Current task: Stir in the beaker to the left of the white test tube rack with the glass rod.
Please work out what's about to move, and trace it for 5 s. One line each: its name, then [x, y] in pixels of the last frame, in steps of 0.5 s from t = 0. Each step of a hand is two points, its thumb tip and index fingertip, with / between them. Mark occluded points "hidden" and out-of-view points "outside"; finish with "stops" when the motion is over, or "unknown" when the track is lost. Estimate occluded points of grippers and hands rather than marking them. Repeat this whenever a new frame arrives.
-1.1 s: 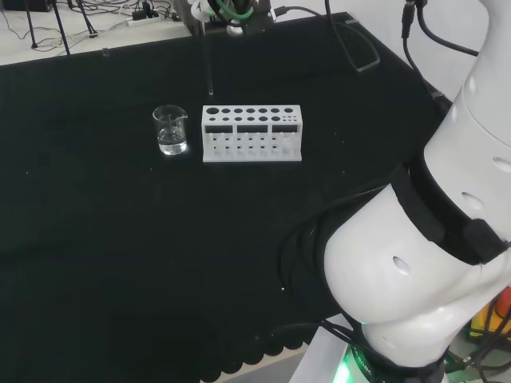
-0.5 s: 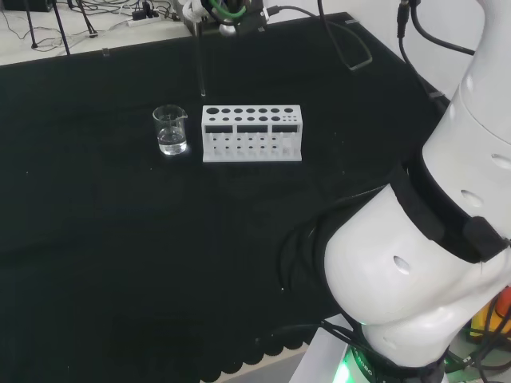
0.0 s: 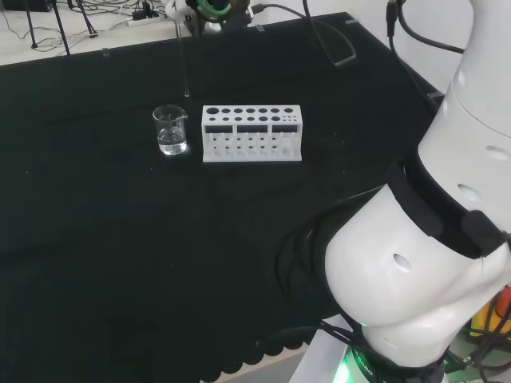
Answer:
glass rod: [181, 51] [168, 60] [159, 69] [161, 83] [163, 94] [166, 96] [169, 95] [161, 96] [168, 97] stops
robot hand: [180, 18]/[171, 11] [167, 26]/[158, 21] [159, 34]/[150, 29] [160, 49]/[150, 44] [161, 61]/[151, 55] [165, 64]/[155, 58] [167, 62]/[158, 57] [159, 63]/[149, 57] [167, 64]/[157, 58] stops

